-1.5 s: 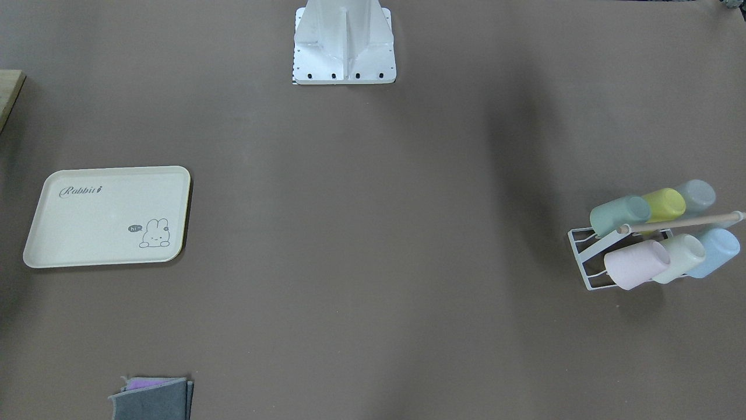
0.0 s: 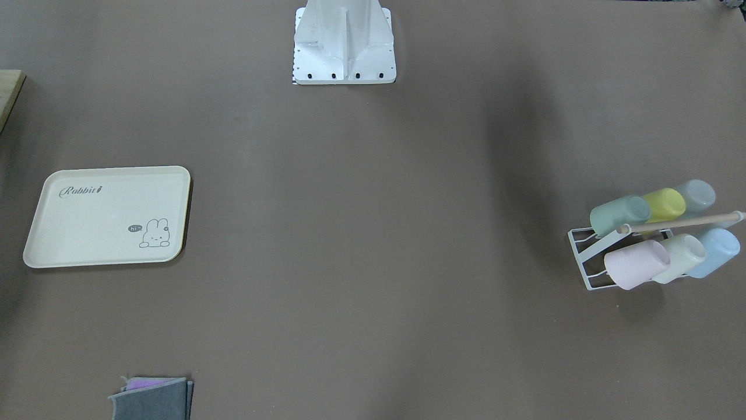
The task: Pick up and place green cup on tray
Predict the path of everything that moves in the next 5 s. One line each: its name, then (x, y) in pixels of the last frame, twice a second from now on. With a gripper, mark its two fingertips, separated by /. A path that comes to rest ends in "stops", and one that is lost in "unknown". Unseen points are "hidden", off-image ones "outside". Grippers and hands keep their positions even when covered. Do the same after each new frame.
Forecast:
robot's left gripper: outside outside outside outside outside outside outside/(705, 125) (727, 133)/(668, 118) (704, 147)/(652, 129) (693, 163)/(658, 141) (678, 191)/(665, 165)
robot's right gripper: outside outside outside outside outside outside outside outside outside outside (15, 225)/outside

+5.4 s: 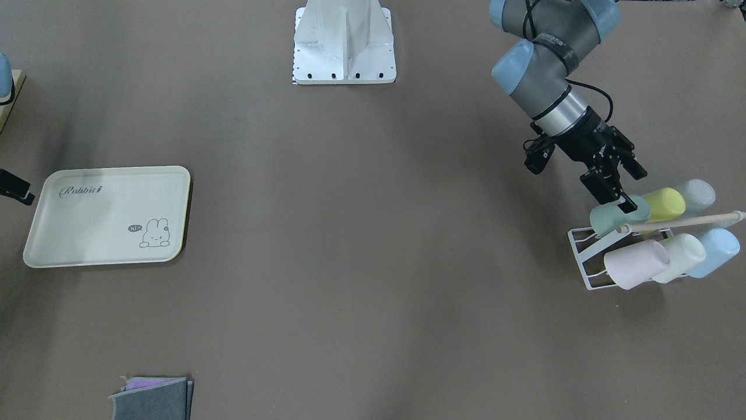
white rabbit tray: (108, 216) (108, 216) (108, 216) (108, 216) (108, 216) (118, 214) (134, 212) (181, 214) (263, 218) (330, 209) (365, 205)
robot's left gripper: (634, 210)/(643, 179) (618, 220)/(632, 189) (614, 223)/(630, 193) (609, 230)/(625, 201) (605, 235)/(621, 206) (604, 237)/(620, 209) (603, 238)/(620, 210) (601, 238)/(619, 210) (602, 237)/(618, 213) (606, 237)/(619, 217) (609, 237)/(622, 218)
robot's right gripper: (33, 199)/outside (31, 192)/outside (53, 202)/(14, 203) (58, 204)/(24, 205) (55, 205)/(28, 206) (44, 204)/(40, 204) (53, 200)/(50, 200) (97, 204)/(94, 204) (190, 207)/(188, 207) (270, 200)/(268, 201) (298, 193)/(296, 194)

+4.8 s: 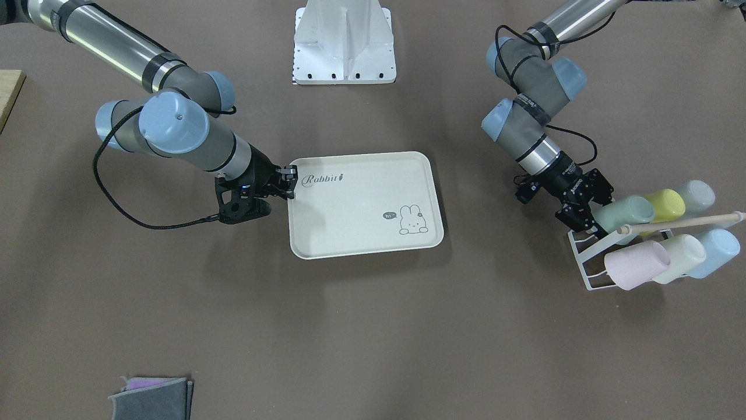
green cup: (625, 215) (633, 210) (643, 202) (649, 191) (641, 186) (589, 182) (539, 185) (495, 195) (439, 187) (379, 170) (368, 175)
robot's left gripper: (607, 237)/(620, 217) (613, 235)/(626, 216) (627, 222)/(640, 204) (636, 210)/(649, 192) (621, 207)/(634, 190) (568, 201)/(582, 188) (507, 194)/(521, 187) (468, 202)/(478, 201) (410, 188)/(413, 191) (361, 165)/(357, 161) (342, 159)/(332, 147)
robot's right gripper: (293, 195)/(291, 196) (299, 191)/(296, 192) (253, 202)/(226, 205) (106, 222)/(65, 225) outside outside outside outside outside stops

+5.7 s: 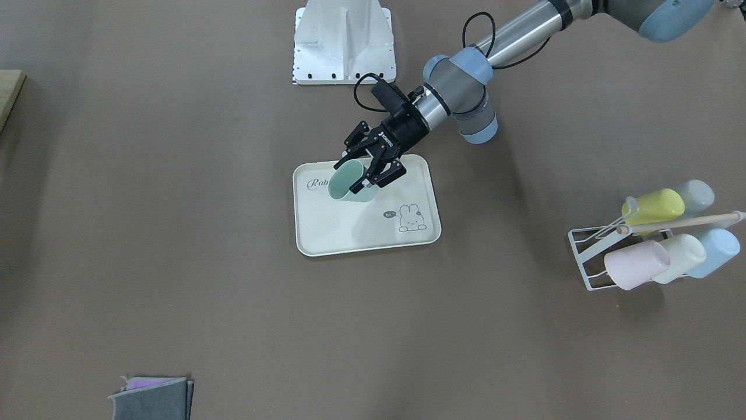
green cup: (353, 182) (357, 192) (354, 194) (347, 190) (354, 191) (360, 191) (366, 191) stops
robot's left gripper: (351, 190)/(337, 171) (357, 205)/(344, 184) (355, 202)/(344, 180) (348, 200)/(337, 177) (349, 202)/(338, 179) (365, 208)/(347, 173) (370, 203)/(353, 168) (360, 197)/(337, 162) (425, 220)/(390, 192) (494, 238)/(453, 222) (572, 254)/(521, 230)

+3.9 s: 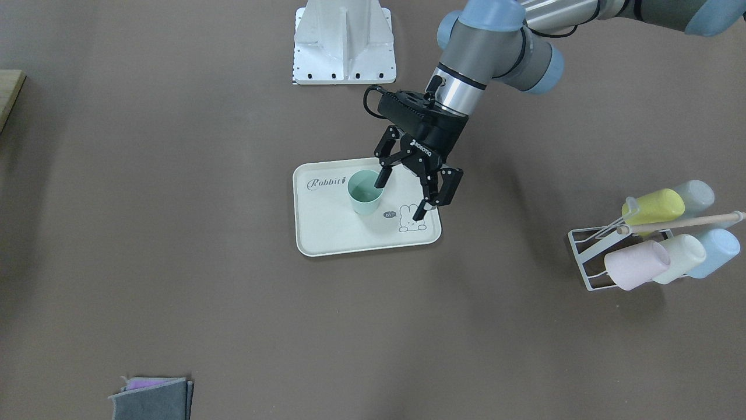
robot's left gripper: (416, 218)/(382, 189) (488, 237)/(448, 219) (563, 254)/(513, 231) (692, 222)/(636, 194) outside/(738, 156) outside outside outside stops

